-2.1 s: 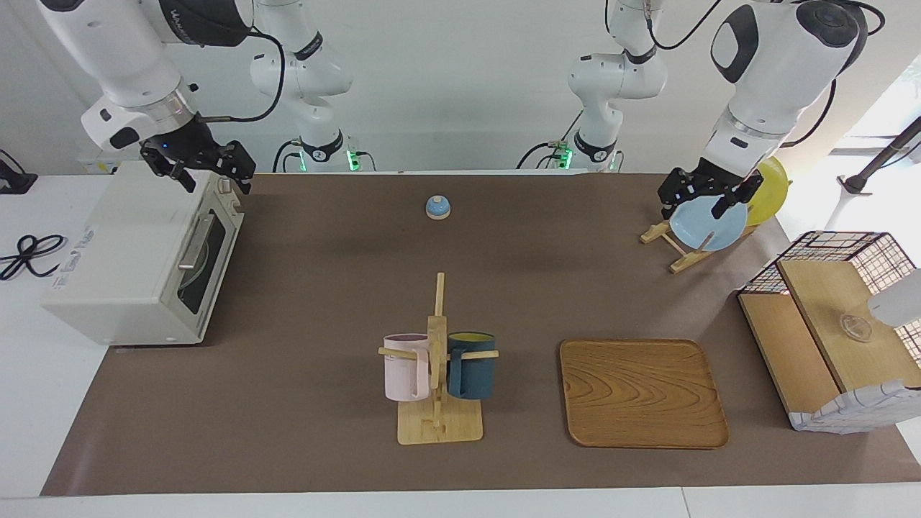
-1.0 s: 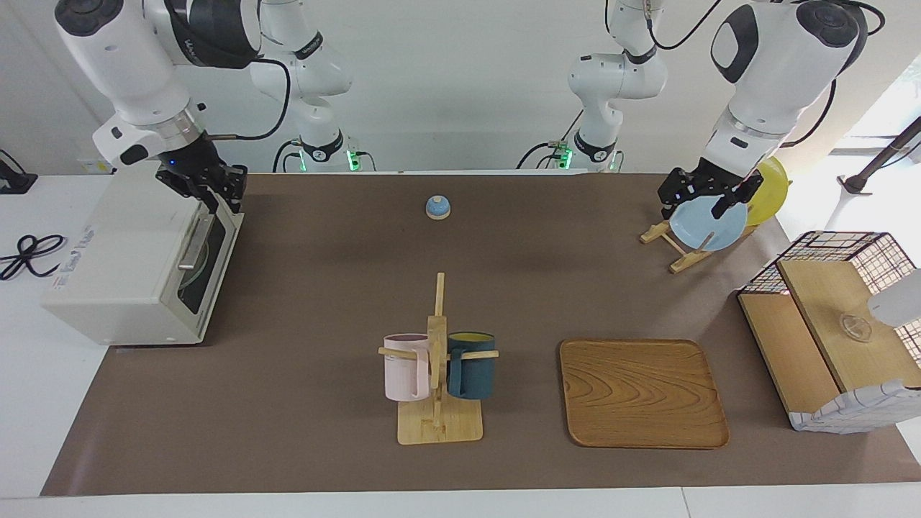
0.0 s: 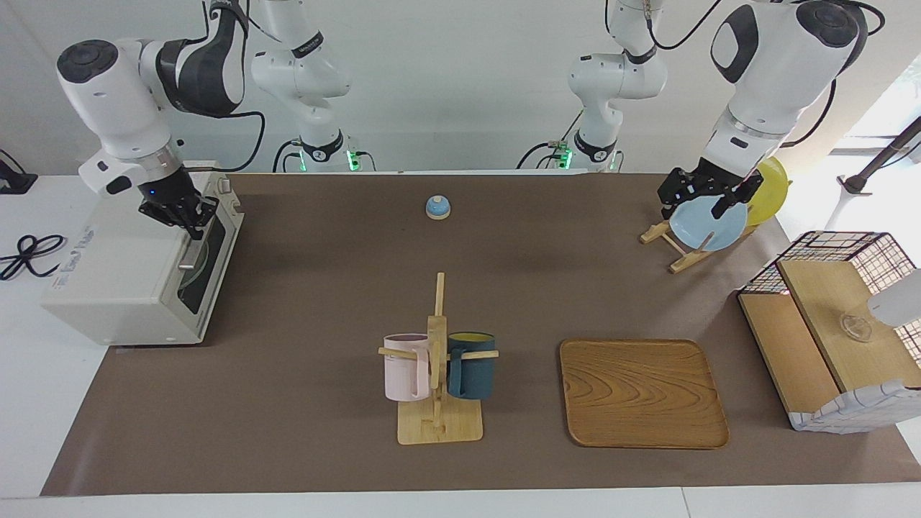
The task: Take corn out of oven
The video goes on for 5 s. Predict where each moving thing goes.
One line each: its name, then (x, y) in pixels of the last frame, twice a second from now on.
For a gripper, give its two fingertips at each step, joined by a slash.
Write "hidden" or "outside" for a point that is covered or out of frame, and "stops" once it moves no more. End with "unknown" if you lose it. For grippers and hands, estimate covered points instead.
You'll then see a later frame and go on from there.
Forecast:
oven door with glass window: (204, 262) (204, 262) (204, 262) (206, 262) (214, 263) (231, 270) (249, 278) stops
robot's right gripper: (197, 236)/(198, 236) (199, 241)/(199, 241) (198, 242)/(199, 242) (201, 243)/(201, 243) (223, 247)/(223, 247) (253, 259)/(254, 259) (282, 280)/(283, 280) (293, 294)/(293, 294) (295, 294)/(295, 294) (309, 286)/(309, 286) (238, 260)/(266, 261)

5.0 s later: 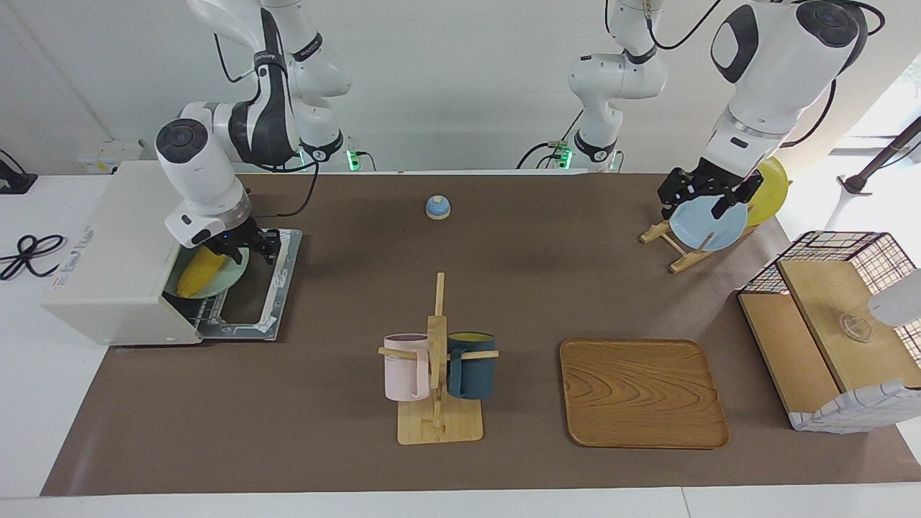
pale green plate: (207, 263) (207, 263) (207, 263) (209, 258) (249, 252) (303, 247) (384, 254) (438, 266) (448, 272) stops
yellow corn cob: (207, 260) (207, 260) (207, 260) (203, 255) (243, 249) (298, 245) (381, 251) (436, 262) (447, 268) stops
robot's left gripper: (669, 216)/(716, 215) (669, 216)/(716, 215) (669, 216)/(716, 215) (669, 216)/(716, 215) (669, 216)/(716, 215) (669, 216)/(716, 215) (669, 216)/(716, 215) (669, 216)/(716, 215) (669, 216)/(716, 215) (669, 216)/(716, 215) (643, 216)/(691, 218)
robot's right gripper: (243, 262)/(270, 262) (232, 256)/(254, 258) (243, 258)/(254, 259) (250, 257)/(251, 257) (288, 244)/(289, 244) (351, 240)/(353, 240) (437, 250)/(438, 250) (476, 263)/(477, 264) (484, 271)/(486, 271) (482, 270)/(498, 271) (407, 261)/(407, 261)

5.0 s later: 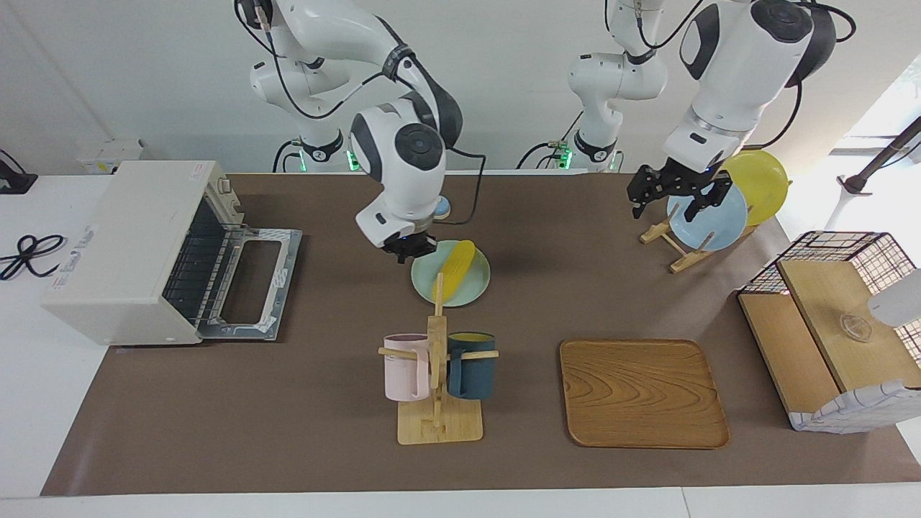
oven door with glass window: (252, 283) (252, 283) (252, 283) (249, 281) (243, 275) (211, 262) stops
yellow corn cob: (452, 270) (452, 270) (452, 270) (451, 271) (449, 272) (448, 272) (447, 273) (467, 278) (527, 293) (601, 336) (641, 381)
robot's left gripper: (640, 216)/(689, 218) (555, 224)/(600, 235) (479, 254)/(518, 269) (445, 262)/(479, 278) (434, 259)/(468, 275) (431, 262)/(464, 278) (435, 267)/(459, 278) (447, 273)/(467, 281) (529, 288)/(553, 292) (613, 337)/(638, 336) (628, 385)/(652, 383)
robot's right gripper: (403, 261)/(404, 261) (331, 275)/(331, 275) (304, 283)/(304, 283) (292, 284)/(293, 284) (276, 267)/(277, 267) (219, 241)/(219, 241) (201, 238)/(202, 238) (202, 235)/(222, 236) (213, 219)/(237, 219) (230, 190)/(280, 187) (237, 184)/(288, 181)

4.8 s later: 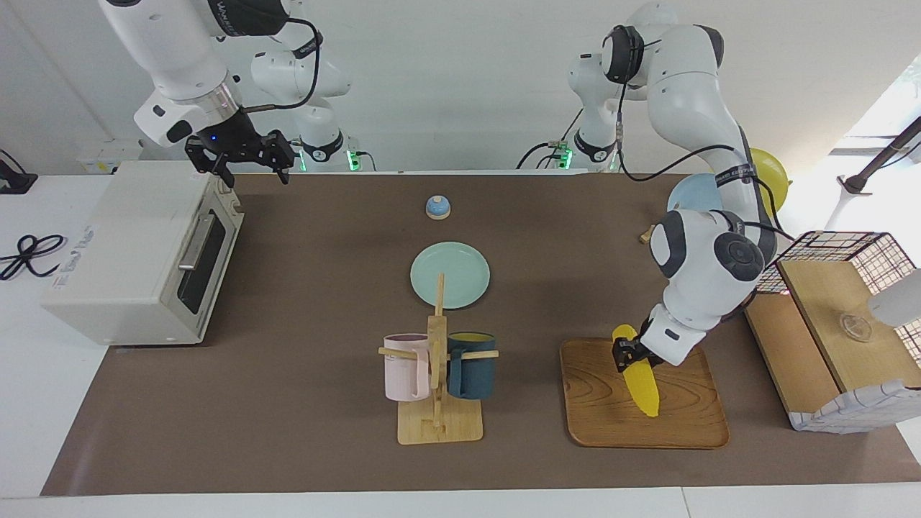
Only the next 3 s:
yellow corn cob: (638, 371) (643, 390) stops
robot's left gripper: (623, 368)/(647, 367) (630, 392)/(653, 389) (627, 393)/(665, 390) (647, 365)/(690, 362) (689, 261)/(735, 257) (693, 199)/(736, 196) (684, 203)/(728, 201)
robot's right gripper: (233, 184)/(284, 181) (238, 184)/(289, 181) (239, 186)/(289, 183) (254, 187)/(304, 183) stops

